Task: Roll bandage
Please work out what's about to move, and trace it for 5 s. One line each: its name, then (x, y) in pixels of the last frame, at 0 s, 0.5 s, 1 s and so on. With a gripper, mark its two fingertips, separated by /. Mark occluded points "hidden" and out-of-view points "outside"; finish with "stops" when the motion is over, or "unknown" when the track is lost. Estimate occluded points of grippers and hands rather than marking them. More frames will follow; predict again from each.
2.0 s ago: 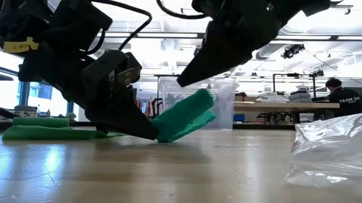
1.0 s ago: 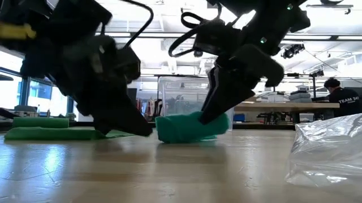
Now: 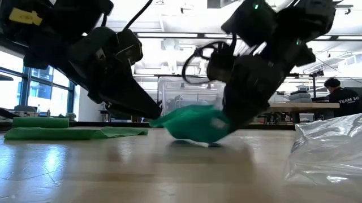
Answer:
teal bandage roll: (195, 124) (191, 129) stops
clear plastic zipper bag: (335, 148) (335, 148) (335, 148) (335, 148) (337, 149) (333, 108) (295, 64) (255, 43) (254, 54) (258, 62) (263, 60)
robot's left gripper: (158, 116)/(158, 112) (157, 116)/(156, 112) (148, 113)/(146, 109) (186, 104)/(187, 100) (198, 70)/(199, 64) (207, 40)/(206, 34) outside outside outside outside outside
robot's right gripper: (210, 148)/(210, 148) (227, 144)/(227, 142) (335, 122)/(313, 120) outside outside outside outside outside outside outside outside

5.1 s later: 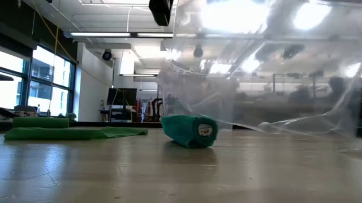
clear plastic zipper bag: (264, 59) (276, 54) (275, 56) (263, 58) (265, 58) (266, 57) (264, 56) (260, 56) stops

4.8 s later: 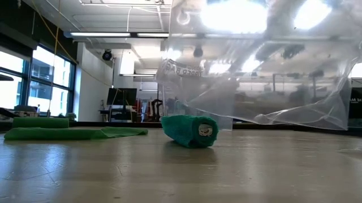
clear plastic zipper bag: (258, 56) (259, 58) (265, 58) (267, 56) (269, 55) (269, 55) (271, 55) (274, 55) (273, 55) (270, 58) (261, 69)
robot's right gripper: outside outside outside outside outside outside outside outside outside outside outside/(210, 11)

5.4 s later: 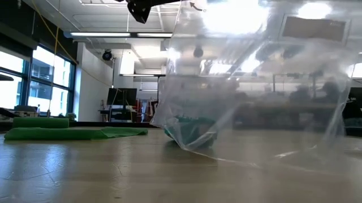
clear plastic zipper bag: (255, 79) (239, 87) (239, 87) (244, 84) (249, 80) (253, 76) (254, 73) (258, 66) (261, 64) (260, 66) (261, 70)
robot's right gripper: outside/(205, 1) outside/(227, 3) (300, 4)/(298, 6) outside/(342, 2) outside/(259, 7) outside/(263, 2) outside outside outside outside outside

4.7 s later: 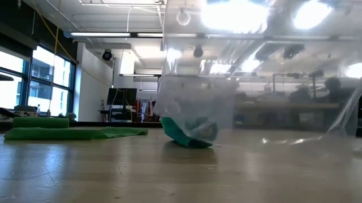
teal bandage roll: (190, 131) (190, 131) (190, 131) (190, 131) (189, 131) (187, 131) (180, 131) (177, 130) (186, 130) (190, 130) (189, 130)
clear plastic zipper bag: (260, 67) (261, 72) (237, 67) (230, 64) (245, 67) (253, 69) (231, 69) (219, 72) (216, 53) (225, 57) (232, 76)
robot's left gripper: outside outside outside outside outside outside (232, 14)/outside (223, 32)/(229, 27) (221, 28)/(228, 25) (220, 14)/(228, 13) (226, 27)/(233, 23)
robot's right gripper: outside outside outside/(284, 12) (291, 7)/(291, 7) (289, 40)/(288, 40) (274, 53)/(274, 53) (258, 50)/(258, 50) (248, 61)/(248, 61) (245, 49)/(245, 49) (242, 32)/(242, 32) (252, 63)/(252, 63)

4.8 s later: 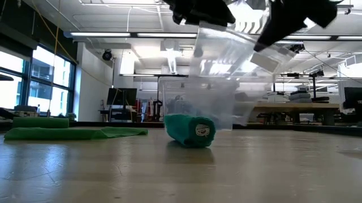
clear plastic zipper bag: (235, 73) (227, 79) (226, 81) (225, 83) (224, 82) (225, 69) (228, 67) (219, 79) (200, 103) (211, 97) (212, 84)
robot's left gripper: (226, 24)/(234, 19) (226, 33)/(231, 30) (224, 27)/(229, 23) (226, 43)/(232, 42) (225, 43)/(230, 42) (220, 46)/(226, 47) (214, 50)/(219, 52) (201, 70)/(202, 71) (169, 108)/(169, 108) (191, 96)/(191, 96) (211, 70)/(211, 70)
robot's right gripper: (253, 58)/(253, 58) (250, 62)/(250, 62) (247, 53)/(247, 53) (246, 63)/(246, 63) (241, 64)/(241, 64) (237, 45)/(237, 45) (242, 46)/(242, 46) (233, 57)/(233, 57) (266, 30)/(263, 31) (215, 62)/(219, 62) (226, 86)/(222, 78)

